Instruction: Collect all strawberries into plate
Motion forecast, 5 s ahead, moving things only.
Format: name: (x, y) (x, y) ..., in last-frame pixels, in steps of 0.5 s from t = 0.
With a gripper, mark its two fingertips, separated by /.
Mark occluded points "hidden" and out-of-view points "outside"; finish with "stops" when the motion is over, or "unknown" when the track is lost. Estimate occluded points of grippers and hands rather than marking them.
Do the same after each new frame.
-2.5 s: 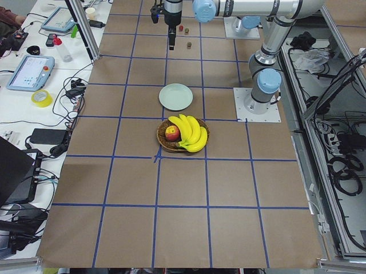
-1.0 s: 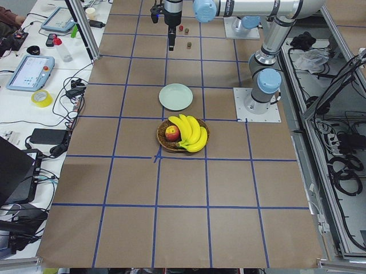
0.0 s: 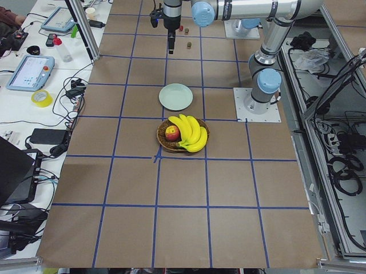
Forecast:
red strawberry: (189, 45) (189, 45) (189, 45) (189, 45) (189, 45) (188, 45) (186, 45) (183, 51) (180, 58) (180, 68) (181, 74)
robot's right gripper: outside (171, 8)/(171, 1) (183, 36)/(184, 29) (189, 46)/(190, 39) (190, 48)/(191, 42) (190, 47)/(190, 44) (186, 47)/(186, 45) (184, 54)/(183, 52) (180, 62)/(180, 60) (181, 63)/(180, 60) (181, 57)/(179, 51)

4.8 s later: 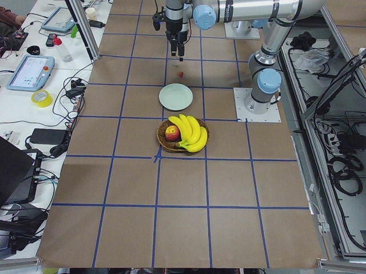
red strawberry: (181, 74) (181, 74) (181, 74) (181, 74) (181, 74) (181, 74) (181, 75) (180, 74) (173, 67) (168, 69) hidden
robot's left gripper: (173, 56)/(173, 45) (173, 56)/(173, 45) (172, 59)/(172, 47) (172, 64)/(170, 52) (182, 71)/(177, 60) (186, 76)/(180, 66) (187, 78)/(181, 70) (185, 77)/(182, 73) (178, 70)/(176, 67) (169, 70)/(168, 66) (174, 86)/(173, 82)
robot's right gripper: (181, 62)/(180, 57) (179, 48)/(178, 40) (182, 36)/(184, 28) (184, 32)/(188, 24) (185, 32)/(189, 25) (185, 34)/(189, 27) (186, 34)/(189, 29) (187, 33)/(189, 30) (185, 33)/(186, 30) (182, 43)/(184, 41) (181, 58)/(182, 57)

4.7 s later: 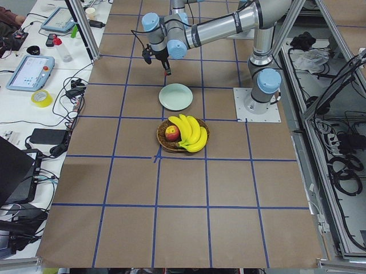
red strawberry: (166, 73) hidden hidden (182, 90) stops
robot's left gripper: (170, 75)/(168, 71) (176, 90)/(175, 86) (177, 95)/(176, 91) (176, 97)/(174, 87) (172, 83)/(167, 71) (173, 63)/(170, 51) (178, 64)/(181, 52) (178, 72)/(182, 61) (180, 71)/(185, 61) (183, 71)/(186, 64) (183, 68)/(184, 64)
robot's right gripper: (182, 48)/(183, 47) (181, 62)/(182, 61) (181, 66)/(183, 64) (179, 58)/(181, 52) (174, 37)/(176, 29) (180, 27)/(180, 20) (182, 30)/(183, 23) (183, 31)/(183, 26) (182, 30)/(182, 28) (177, 32)/(178, 30) (177, 34)/(177, 34)

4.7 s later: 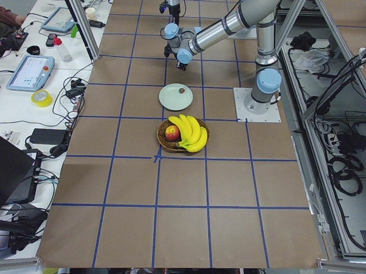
red strawberry: (182, 67) (173, 70) (164, 73) (167, 83) (172, 95) (177, 103) (178, 104) stops
robot's left gripper: (184, 70)/(186, 65) (180, 66)/(181, 62) (167, 72)/(168, 68) (165, 93)/(166, 88) (173, 99)/(173, 95) (173, 99)/(171, 89) (173, 91)/(169, 79) (179, 84)/(172, 73) (181, 84)/(174, 72) stops
robot's right gripper: (177, 33)/(177, 31) (177, 34)/(177, 34) (177, 35)/(177, 35) (176, 35)/(176, 35) (158, 37)/(159, 35) (143, 40)/(144, 35) (142, 46)/(142, 40) (143, 49)/(143, 44) (145, 48)/(145, 45) (148, 49)/(148, 47) (172, 65)/(172, 62)

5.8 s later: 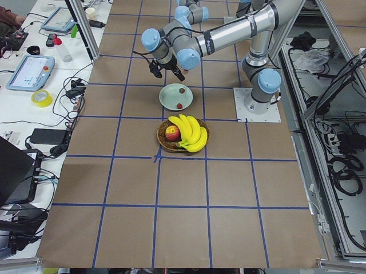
red strawberry: hidden (185, 68) (185, 68) (185, 68) (185, 68) (185, 68) (185, 68) (178, 62) hidden hidden hidden
robot's left gripper: (183, 80)/(175, 69) (176, 75)/(169, 63) (173, 59)/(168, 49) (179, 63)/(175, 53) (184, 70)/(181, 60) (188, 72)/(185, 64) (188, 71)/(187, 67) (182, 65)/(180, 62) (171, 67)/(169, 63) (176, 92)/(176, 88) (178, 93)/(177, 89)
robot's right gripper: (182, 67)/(181, 61) (177, 38)/(178, 31) (178, 13)/(179, 4) outside outside stops

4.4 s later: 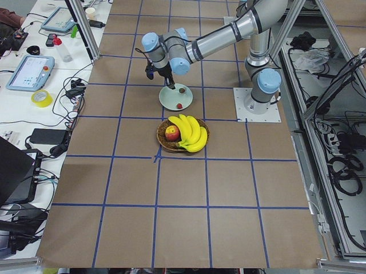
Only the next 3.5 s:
robot's left gripper: (174, 88)/(173, 84) (178, 93)/(177, 89) (175, 95)/(173, 85) (166, 82)/(165, 70) (163, 57)/(163, 45) (169, 35)/(172, 24) (174, 35)/(176, 24) (174, 43)/(174, 31)

